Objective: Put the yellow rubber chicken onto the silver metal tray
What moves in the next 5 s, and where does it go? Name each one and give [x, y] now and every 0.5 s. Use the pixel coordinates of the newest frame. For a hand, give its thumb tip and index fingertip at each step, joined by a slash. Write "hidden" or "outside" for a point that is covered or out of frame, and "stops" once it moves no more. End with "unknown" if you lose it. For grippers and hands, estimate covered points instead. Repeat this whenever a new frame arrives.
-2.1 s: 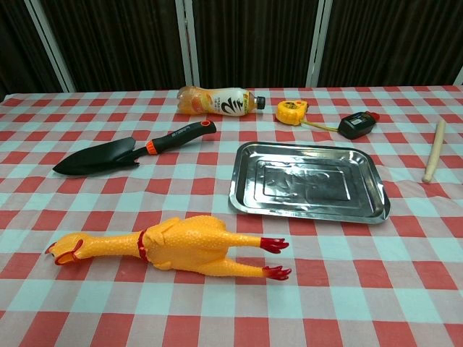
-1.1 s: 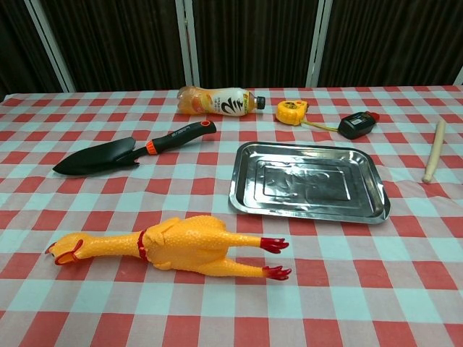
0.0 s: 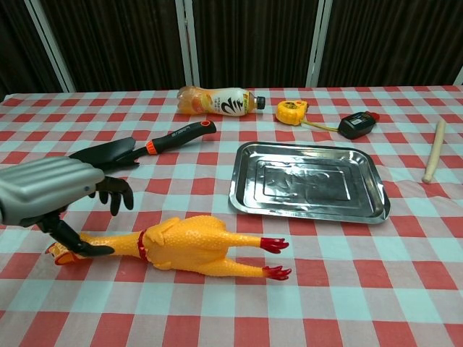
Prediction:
yellow rubber chicken: [174, 247] [176, 245] [184, 237] [200, 201] [221, 113] [247, 72] [279, 77] [312, 92] [336, 101] [334, 104] [337, 100]
left robot hand: [113, 251]/[114, 214] [144, 260]/[142, 231] [152, 251]/[144, 227] [167, 212]/[151, 188] [182, 119]/[167, 91] [209, 73]/[194, 44] [244, 77]/[229, 48] [280, 92]/[265, 63] [304, 104]/[289, 75] [305, 110]/[290, 82] [310, 107]/[294, 78]
right robot hand: outside outside outside outside outside [430, 122]/[366, 31] [410, 129]/[352, 48] [395, 131]/[354, 68] [392, 129]/[370, 80] [391, 125]/[375, 83] [393, 123]/[382, 78]

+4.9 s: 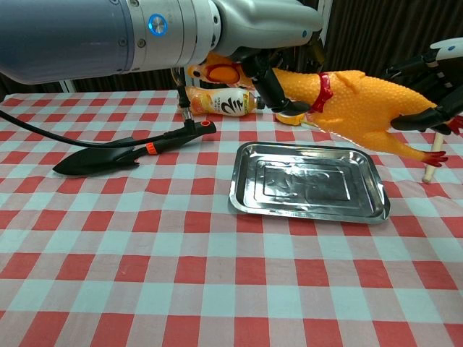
yellow rubber chicken: [336, 101] [339, 98] [341, 97] [348, 100] [358, 102] [372, 108] [374, 109] [370, 109] [370, 102] [367, 101] [359, 106]
left robot hand: [310, 107]/[294, 79] [312, 105]/[296, 77] [312, 101]/[297, 73] [316, 102]/[302, 74] [326, 105]/[311, 77] [341, 109]/[324, 81] [342, 112]/[326, 83] [340, 111]/[324, 82] [338, 107]/[322, 78] [336, 106]/[320, 77] [323, 107]/[307, 78]
right robot hand: [391, 124]/[380, 80] [398, 119]/[390, 72] [416, 127]/[401, 73] [422, 131]/[400, 76] [423, 146]/[386, 73] [408, 148]/[376, 76] [396, 134]/[379, 80] [390, 130]/[378, 81] [386, 121]/[376, 75] [385, 121]/[377, 74] [423, 158]/[370, 71]

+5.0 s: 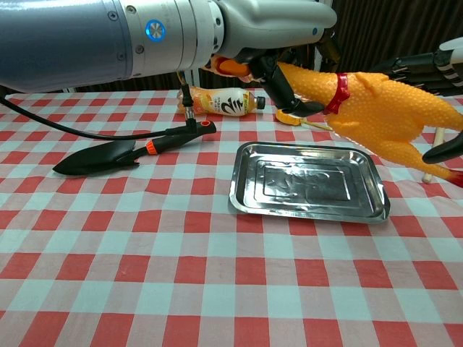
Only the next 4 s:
yellow rubber chicken: [359, 106] [326, 109] [281, 125] [306, 145] [318, 166] [306, 179] stops
left robot hand: [323, 107]/[307, 78] [292, 114]/[276, 86] [250, 131]/[237, 110] [282, 152]/[268, 134] [297, 167]/[294, 142] [275, 160]/[286, 112] [258, 142]/[272, 74] outside outside
right robot hand: [423, 158]/[370, 71] [451, 95]/[417, 69] outside outside outside outside outside outside outside

